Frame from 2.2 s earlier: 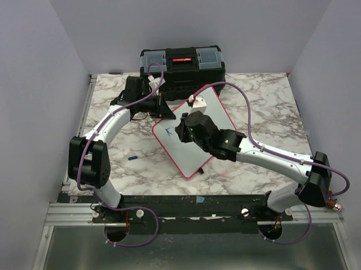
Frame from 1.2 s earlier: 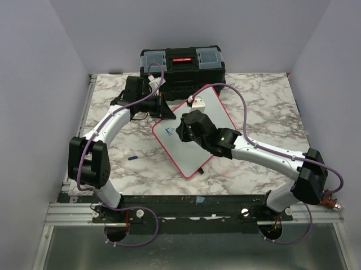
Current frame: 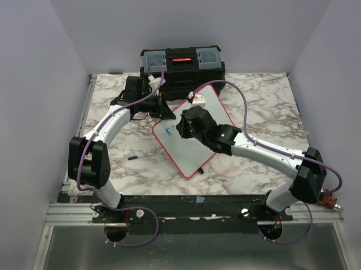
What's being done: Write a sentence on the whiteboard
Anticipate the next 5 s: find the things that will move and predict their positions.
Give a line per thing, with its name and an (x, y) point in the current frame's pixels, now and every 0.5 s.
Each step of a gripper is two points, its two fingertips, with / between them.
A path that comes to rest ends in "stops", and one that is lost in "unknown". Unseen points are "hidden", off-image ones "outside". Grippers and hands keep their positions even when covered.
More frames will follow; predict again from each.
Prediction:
white marker with blue ink: (177, 127) (177, 130) (180, 127) (183, 123) (184, 122) (183, 122) (186, 128) (188, 128) (188, 125) (186, 123) (186, 122)
robot's right gripper: (178, 127)/(179, 126) (177, 130)/(178, 130) (181, 131)/(182, 131) (186, 123)/(187, 123) (185, 122)/(186, 122) (183, 121)/(184, 120) (186, 127)/(188, 127) (190, 130)/(191, 129) (185, 123)/(186, 123) (186, 121)/(187, 120) (187, 119)/(188, 119)

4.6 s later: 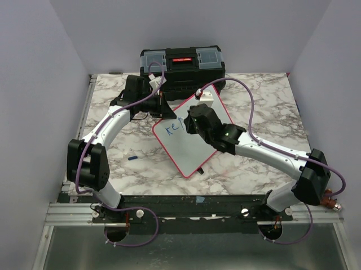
robot's right gripper: (187, 120)/(188, 120) (187, 120)/(188, 119) (187, 123)/(188, 123) (187, 124)/(188, 124) (193, 117)/(194, 117) (191, 118)/(192, 118) (192, 118)/(193, 118) (193, 119)/(194, 119) (190, 121)/(191, 121) (183, 127)/(184, 127) (183, 126)/(184, 126)

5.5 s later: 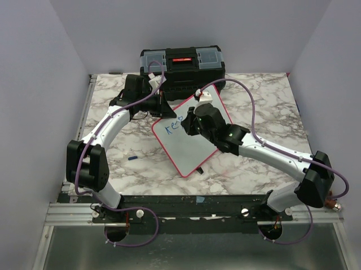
white marker with blue ink: (183, 124) (182, 123) (182, 125) (182, 128) (184, 130) (188, 122) (201, 118) (205, 122) (206, 124) (203, 128) (194, 136)
robot's right gripper: (183, 122)/(185, 122) (181, 122)/(183, 122) (180, 125)/(181, 124) (182, 127)/(183, 127) (185, 129)/(186, 129) (188, 120)/(189, 120) (201, 115)/(202, 115) (205, 121)/(206, 120) (206, 123)/(208, 123) (202, 126)/(203, 126) (183, 145)/(184, 144)

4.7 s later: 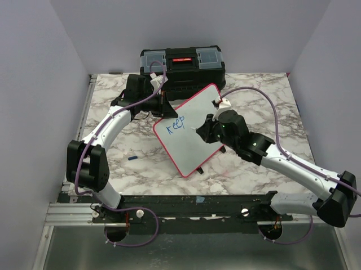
white marker with blue ink: (199, 131) (191, 138) (182, 146) (176, 151) (176, 152) (176, 154) (177, 150) (177, 144) (177, 143) (180, 147) (182, 151)
robot's right gripper: (198, 130)/(199, 130) (180, 152)/(181, 151) (179, 150)/(180, 150) (176, 150)/(178, 149) (176, 151)/(177, 150) (178, 156)/(179, 155) (178, 150)/(179, 150) (178, 141)/(179, 141) (177, 142)/(179, 141) (181, 147)/(183, 147) (183, 152)/(185, 152)

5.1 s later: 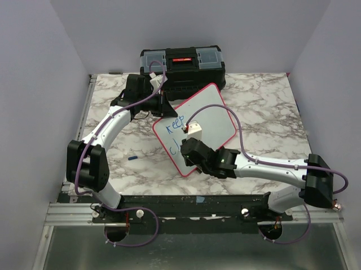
white marker with blue ink: (183, 152) (179, 147) (177, 145) (180, 149) (184, 150) (189, 145) (197, 137) (200, 137) (197, 137) (193, 138) (191, 138)
robot's right gripper: (183, 152)/(185, 152) (181, 145)/(182, 145) (182, 143)/(183, 143) (185, 148)/(186, 148) (187, 151)/(188, 151) (187, 146)/(188, 146) (199, 133)/(200, 133) (199, 136)/(200, 136) (197, 136)/(198, 136) (192, 139)/(194, 139) (189, 137)/(190, 137)

